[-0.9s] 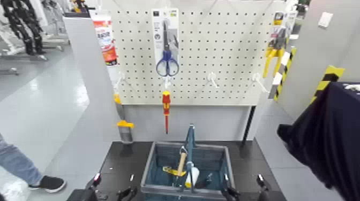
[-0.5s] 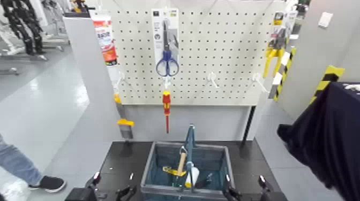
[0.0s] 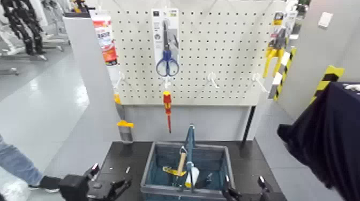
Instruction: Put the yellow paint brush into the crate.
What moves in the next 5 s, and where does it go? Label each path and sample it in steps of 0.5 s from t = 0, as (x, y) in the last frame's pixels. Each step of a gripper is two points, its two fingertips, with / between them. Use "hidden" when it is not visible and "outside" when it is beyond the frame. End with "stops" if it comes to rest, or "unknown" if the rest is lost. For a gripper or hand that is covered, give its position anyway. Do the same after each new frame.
robot's left gripper: (99, 168)/(130, 171) (88, 148)/(116, 151) (91, 129)/(117, 135) (96, 122)/(120, 129) (101, 115)/(122, 123) (107, 109)/(127, 117) (113, 105)/(132, 113) (122, 105)/(132, 109) (128, 106)/(129, 107) (127, 106)/(128, 106) (127, 102)/(129, 103)

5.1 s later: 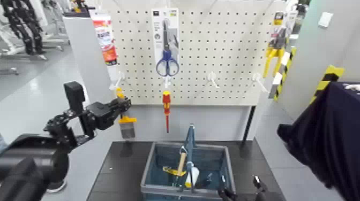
yellow paint brush: (125, 117) (133, 113) (140, 109) (151, 116) (163, 141) (174, 157) (177, 169) (174, 177) (173, 179) stops
robot's left gripper: (127, 101)/(129, 102) (130, 96)/(132, 97) (139, 89)/(140, 90) (147, 98)/(148, 98) (159, 120)/(160, 120) (169, 138)/(170, 138) (169, 145)/(174, 143) (152, 145)/(167, 139) (132, 134)/(155, 133) (115, 140)/(144, 142) (102, 160)/(134, 161)

